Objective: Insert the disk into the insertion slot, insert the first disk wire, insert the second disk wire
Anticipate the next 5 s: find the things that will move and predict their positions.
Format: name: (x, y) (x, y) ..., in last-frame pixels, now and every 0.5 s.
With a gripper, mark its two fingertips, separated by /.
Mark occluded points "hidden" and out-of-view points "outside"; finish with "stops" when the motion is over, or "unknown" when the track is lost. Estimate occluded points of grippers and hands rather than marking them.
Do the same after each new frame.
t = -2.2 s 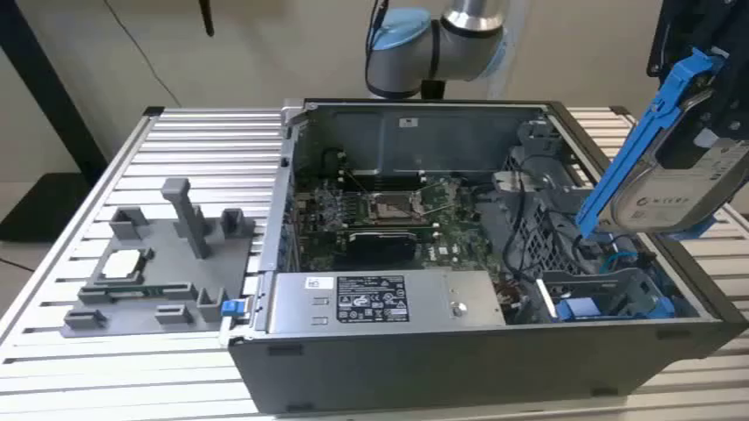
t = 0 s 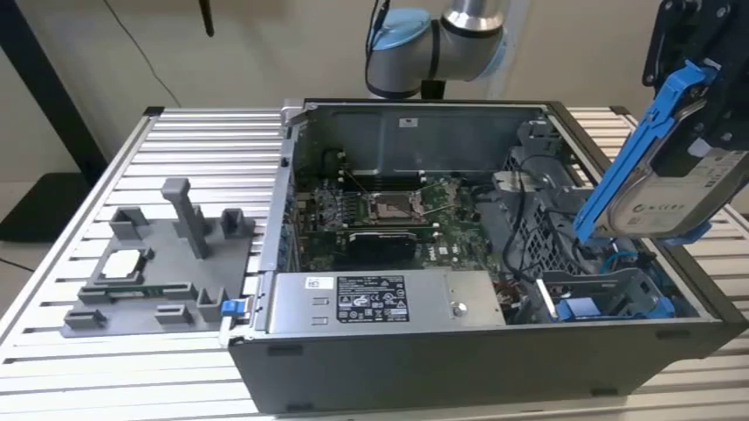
hard disk in blue caddy: (676, 168) (673, 174) (669, 180) (665, 185) (662, 191) (660, 193) (656, 199) (651, 206) (645, 213) (645, 213) (652, 211)
gripper: (658, 163)/(658, 163) (655, 169)/(655, 169) (650, 180)/(650, 180) (645, 187)/(645, 187) (644, 190)/(644, 190) (644, 190)/(644, 190) (640, 195)/(640, 195) (634, 204)/(634, 204) (628, 211)/(628, 211) (628, 212)/(628, 212) (635, 207)/(635, 207)

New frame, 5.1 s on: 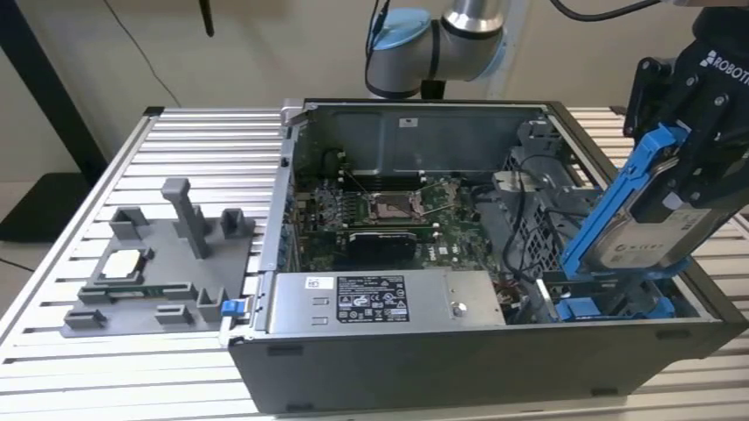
hard disk in blue caddy: (653, 210) (654, 219) (649, 225) (637, 228) (632, 232) (629, 236) (626, 240) (623, 244) (613, 261) (603, 277) (593, 294)
gripper: (637, 208)/(637, 208) (641, 218)/(641, 218) (636, 227)/(636, 227) (623, 227)/(623, 227) (614, 228)/(614, 228) (612, 233)/(612, 233) (610, 238)/(610, 238) (606, 245)/(606, 245) (601, 251)/(601, 251) (598, 256)/(598, 256) (585, 219)/(627, 282)

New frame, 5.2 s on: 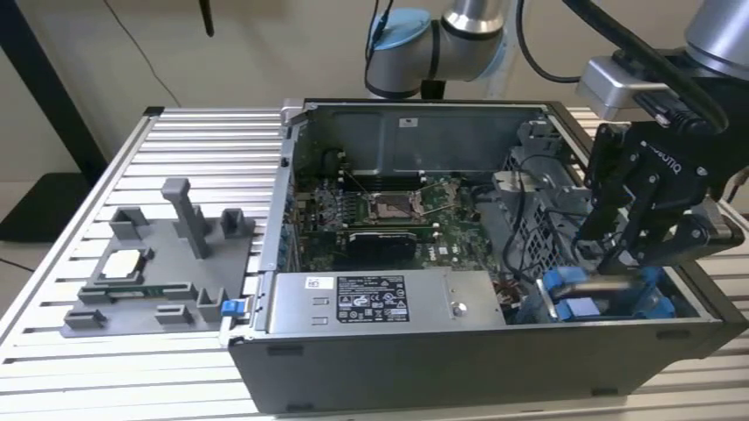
gripper: (583, 213)/(632, 287) (583, 212)/(632, 286) (585, 205)/(635, 278) (590, 198)/(640, 269) (589, 189)/(638, 257) (591, 186)/(639, 253) (592, 188)/(640, 255) (590, 188)/(638, 255) (590, 188)/(638, 255) (607, 228)/(607, 228) (607, 228)/(607, 228)

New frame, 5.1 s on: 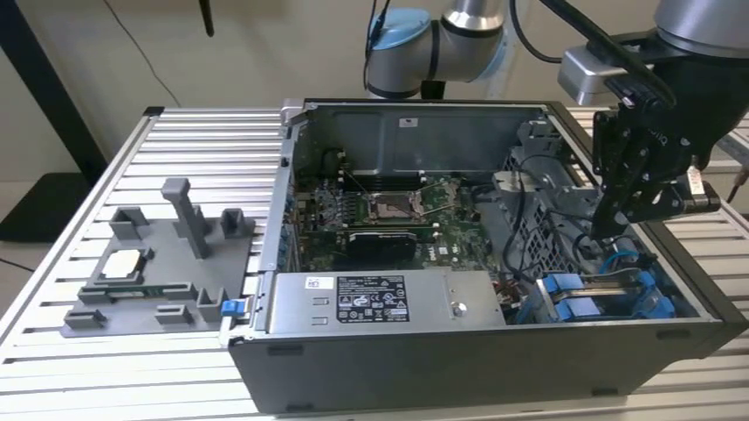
black disk cable: (565, 227) (565, 227) (566, 227) (568, 228) (572, 229) (575, 231) (578, 231) stops
gripper: (607, 228)/(607, 228) (607, 228)/(607, 228) (607, 228)/(607, 228) (608, 232)/(608, 232) (616, 235)/(616, 235) (623, 241)/(623, 241) (628, 244)/(628, 244) stops

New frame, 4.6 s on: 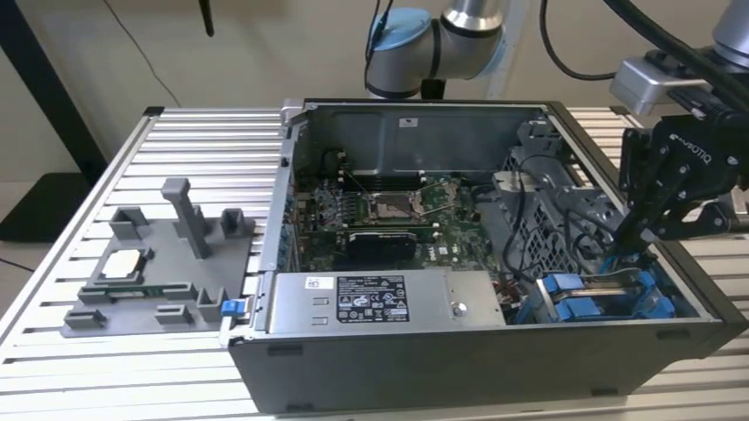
gripper: (629, 245)/(629, 245) (629, 250)/(629, 250) (632, 260)/(632, 260) (634, 264)/(634, 264) (631, 267)/(631, 267) (630, 270)/(630, 270) (628, 270)/(628, 270) stops

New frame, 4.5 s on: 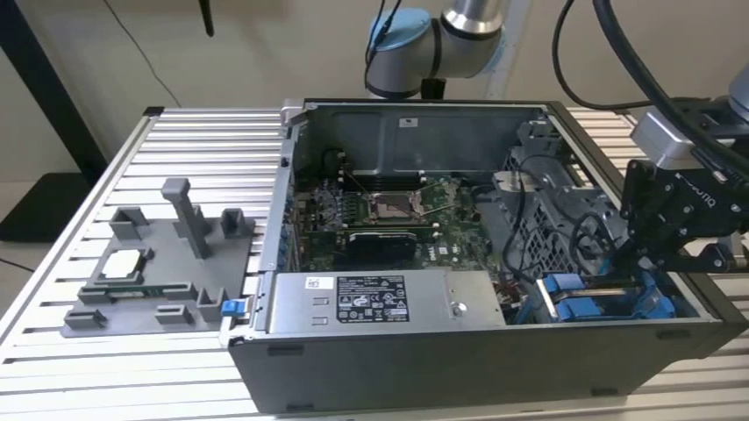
gripper: (625, 269)/(625, 269) (625, 266)/(625, 266) (628, 267)/(628, 267) (628, 270)/(628, 270) (626, 270)/(626, 270) (624, 274)/(624, 274) (622, 276)/(622, 276) (610, 241)/(649, 303) (609, 235)/(655, 306) (616, 225)/(663, 297) (620, 219)/(669, 291)

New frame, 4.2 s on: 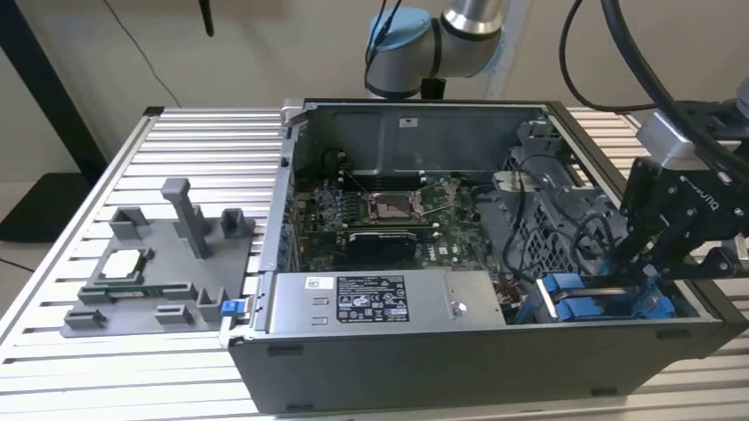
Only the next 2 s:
gripper: (612, 230)/(658, 302) (618, 222)/(666, 295) (621, 217)/(671, 289) (622, 216)/(672, 289) (631, 216)/(683, 288)

